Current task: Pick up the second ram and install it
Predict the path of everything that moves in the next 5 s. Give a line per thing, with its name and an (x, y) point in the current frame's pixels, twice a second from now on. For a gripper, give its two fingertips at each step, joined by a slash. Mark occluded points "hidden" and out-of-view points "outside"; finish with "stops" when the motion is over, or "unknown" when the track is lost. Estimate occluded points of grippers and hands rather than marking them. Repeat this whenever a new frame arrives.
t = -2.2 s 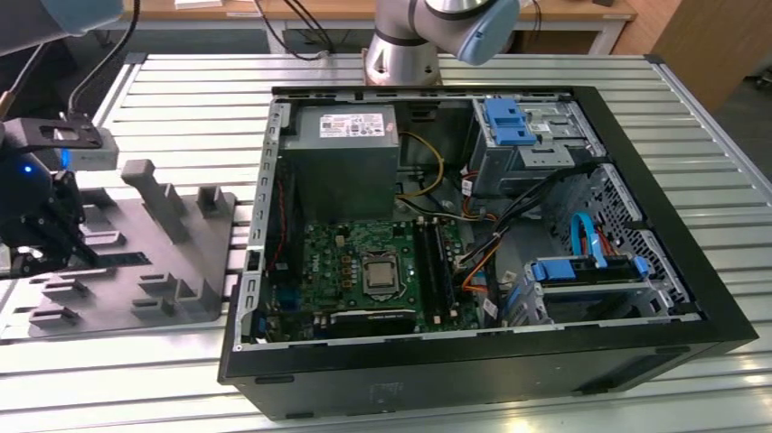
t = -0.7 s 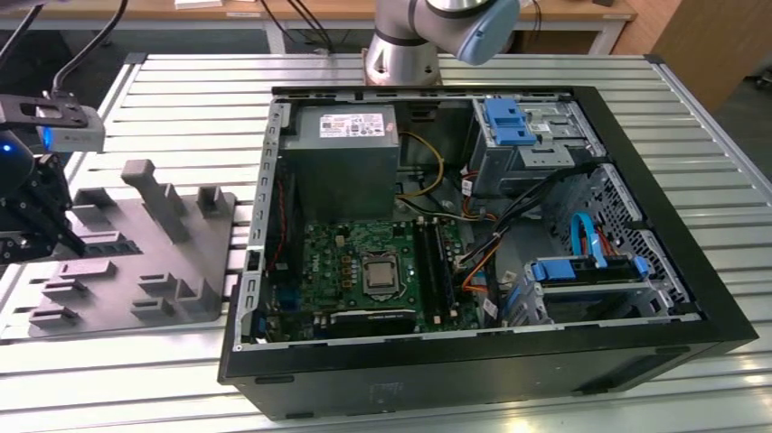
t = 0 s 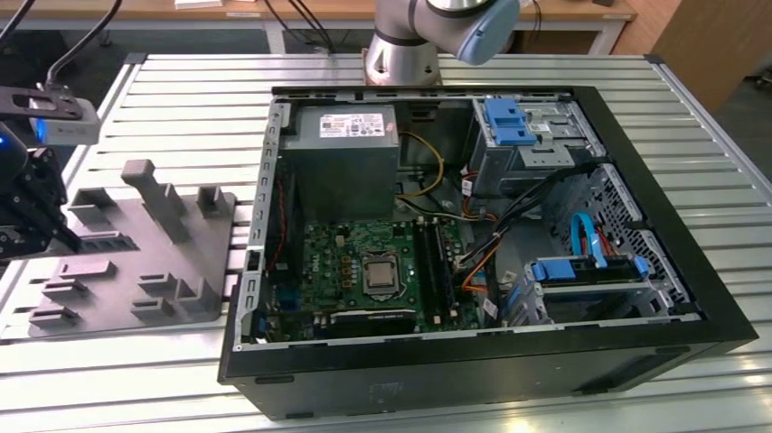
blue RAM stick: (69, 247) (66, 244) (65, 242) (63, 239) (60, 237) (57, 234) (54, 232) (50, 228) (44, 223) (33, 213) (19, 199)
gripper: (76, 260)/(75, 263) (73, 258)/(72, 261) (70, 255)/(69, 258) (67, 253)/(66, 256) (64, 250)/(62, 253) (61, 248)/(60, 251) (58, 245)/(57, 249) (55, 243)/(54, 246) (50, 239)/(49, 242) (37, 228)/(36, 232) (21, 215)/(20, 218)

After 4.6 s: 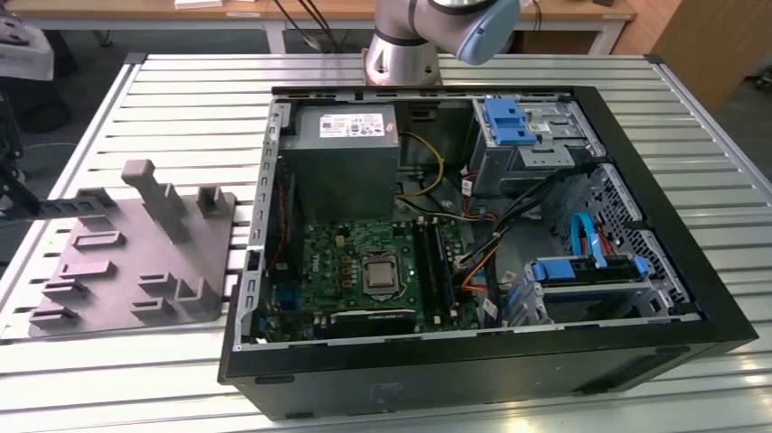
blue RAM stick: (30, 210) (16, 196) (9, 189) (5, 184) (24, 184) (44, 183) (66, 182) (91, 182) (117, 181) (140, 180) (160, 180)
gripper: (34, 226)/(32, 229) (19, 212)/(17, 216) (7, 202)/(5, 205) (6, 201)/(4, 204) (14, 200)/(13, 203) (41, 199)/(40, 202) (69, 197)/(67, 201) (95, 196)/(94, 199) (120, 194)/(119, 198) (144, 193)/(143, 196) (164, 192)/(163, 195)

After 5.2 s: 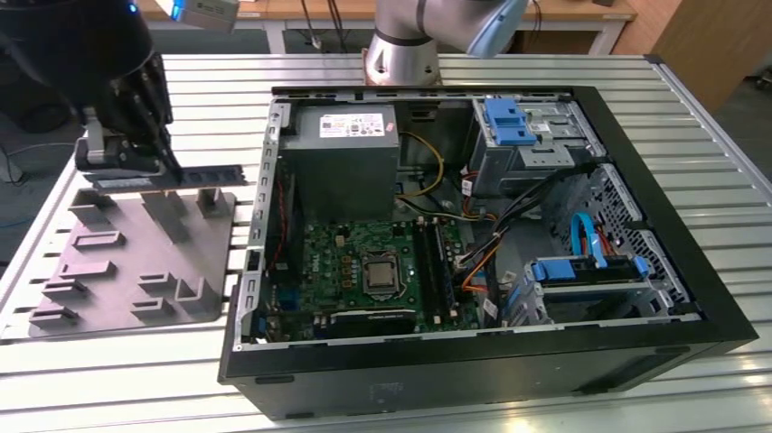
blue RAM stick: (168, 179) (186, 179) (205, 179) (223, 178) (241, 177) (258, 176) (275, 175) (290, 175) (305, 174) (320, 173) (333, 172)
gripper: (172, 191)/(171, 194) (192, 190)/(192, 193) (212, 189)/(211, 192) (229, 188)/(229, 191) (245, 187)/(245, 190) (262, 185)/(262, 189) (279, 184)/(279, 187) (294, 183)/(294, 186) (309, 182)/(309, 185) (323, 180)/(323, 184) (338, 179)/(339, 182)

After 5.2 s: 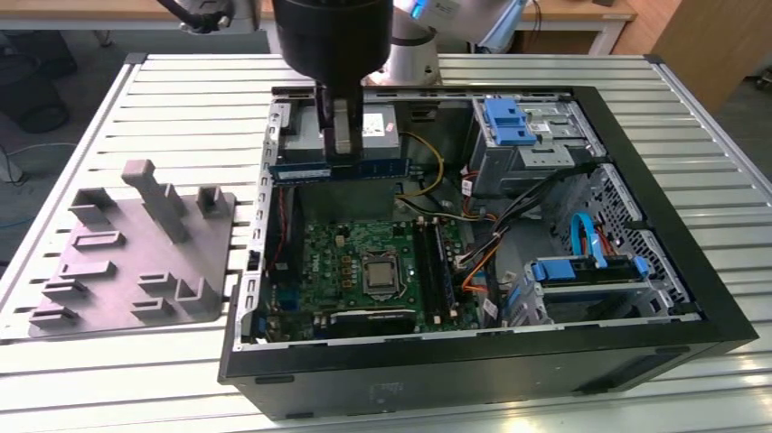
blue RAM stick: (339, 172) (356, 173) (372, 179) (387, 184) (402, 189) (406, 194) (411, 200) (413, 205) (413, 210) (414, 215) (415, 220)
gripper: (343, 178)/(343, 181) (361, 180)/(362, 183) (378, 185)/(378, 188) (394, 190)/(395, 193) (407, 194)/(408, 197) (413, 199)/(414, 202) (417, 205)/(417, 208) (419, 210)/(420, 212) (419, 215)/(420, 217) (420, 219)/(420, 222) (419, 224)/(420, 227)

